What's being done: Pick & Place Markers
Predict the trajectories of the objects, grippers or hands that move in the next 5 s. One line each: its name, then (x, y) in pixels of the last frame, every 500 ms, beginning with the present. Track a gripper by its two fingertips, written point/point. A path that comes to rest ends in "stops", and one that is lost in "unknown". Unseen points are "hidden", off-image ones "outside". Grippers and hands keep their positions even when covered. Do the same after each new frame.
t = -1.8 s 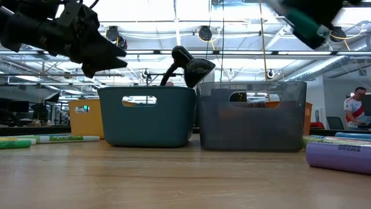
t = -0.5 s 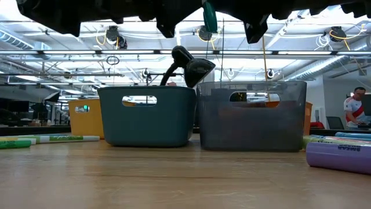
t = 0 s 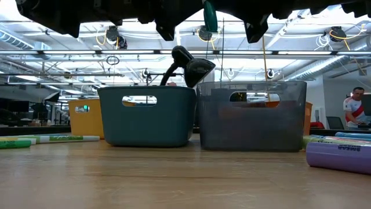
teal marker: (208, 5) (200, 1) (137, 6) (112, 71) (115, 86) hidden hidden hidden hidden hidden hidden
robot's left gripper: outside outside outside (117, 64)/(118, 63) (120, 76)/(122, 74) (120, 76)/(122, 73) (120, 76)/(122, 73) (123, 59)/(121, 54) (111, 49)/(105, 42) (36, 92)/(35, 88) (8, 130)/(7, 132)
robot's right gripper: (198, 8)/(198, 11) (198, 6)/(198, 15) (200, 7)/(199, 23) (197, 12)/(197, 26) (197, 11)/(197, 26) (197, 12)/(197, 26) (197, 12)/(197, 26) outside outside/(260, 2) outside outside

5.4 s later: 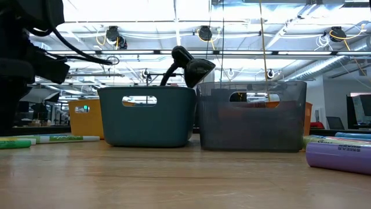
light blue dry-erase marker: (39, 136) (39, 136) (39, 136) (37, 136) (75, 74) (106, 24) hidden hidden (245, 138) (269, 140) (285, 141)
robot's left gripper: (2, 133)/(1, 135) (9, 132)/(9, 134) (7, 135)/(8, 137) outside (19, 121)/(19, 121) outside outside outside outside outside (105, 50)/(104, 48)

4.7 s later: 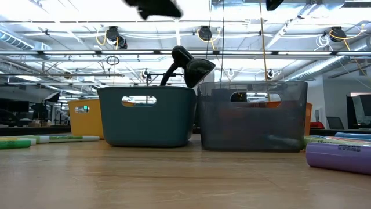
dark blue dry-erase marker: (35, 136) (35, 136) (35, 136) (34, 136) (33, 136) (37, 112) (94, 29) hidden hidden hidden hidden
robot's left gripper: (180, 13)/(180, 13) (67, 76)/(67, 75) (18, 125)/(19, 130) (4, 140)/(4, 145) outside (11, 125)/(11, 126) (101, 29)/(101, 28) outside outside outside outside

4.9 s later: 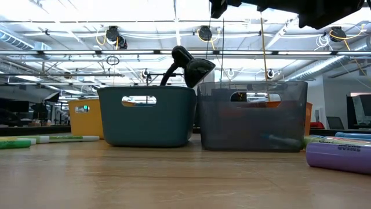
dark blue dry-erase marker: hidden (227, 8) (231, 35) (246, 137) (254, 140) (266, 140) (275, 140) stops
brown dry-erase marker: hidden hidden hidden hidden hidden hidden hidden hidden (5, 108) (37, 81) (90, 36)
robot's left gripper: outside outside outside outside (68, 50)/(61, 42) (22, 101)/(13, 104) outside outside outside (59, 50)/(58, 48) outside
robot's right gripper: outside outside (230, 58)/(229, 60) (232, 59)/(231, 66) (227, 45)/(226, 53) (227, 44)/(226, 53) (229, 38)/(226, 49) (229, 39)/(226, 49) (229, 39)/(226, 49) (226, 33)/(224, 44) (195, 14)/(195, 24)

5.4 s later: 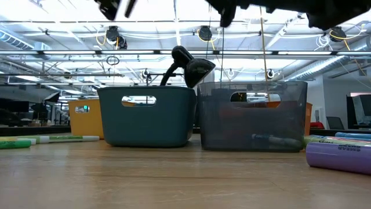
brown dry-erase marker: (133, 0) (166, 0) (185, 0) (197, 2) (236, 28) (252, 78) (261, 106) (277, 141) stops
robot's left gripper: outside outside outside outside (134, 9)/outside (121, 15)/outside (119, 23)/(115, 4) (116, 30)/(112, 12) (76, 112)/(72, 109) (52, 149)/(48, 153) (41, 153)/(41, 155)
robot's right gripper: outside outside outside outside (232, 28)/(231, 29) (236, 37)/(235, 42) (236, 28)/(233, 39) stops

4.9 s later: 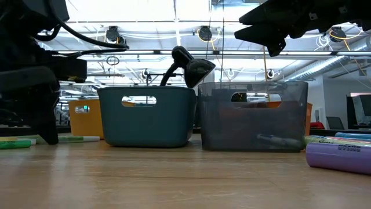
lime green dry-erase marker: (59, 139) (38, 137) (81, 42) (141, 19) (192, 0) (208, 0) (212, 0) (228, 11) (245, 47) (245, 80) (245, 101)
robot's left gripper: (43, 152)/(42, 155) (32, 139)/(31, 139) (86, 45)/(85, 43) outside outside outside outside outside (108, 6)/(105, 1) (95, 34)/(93, 30) (90, 36)/(87, 30)
robot's right gripper: (236, 27)/(233, 39) (236, 27)/(233, 39) (236, 27)/(233, 39) (229, 5)/(226, 20) outside outside outside outside (224, 42)/(224, 43) (225, 42)/(224, 46) (223, 26)/(221, 37)

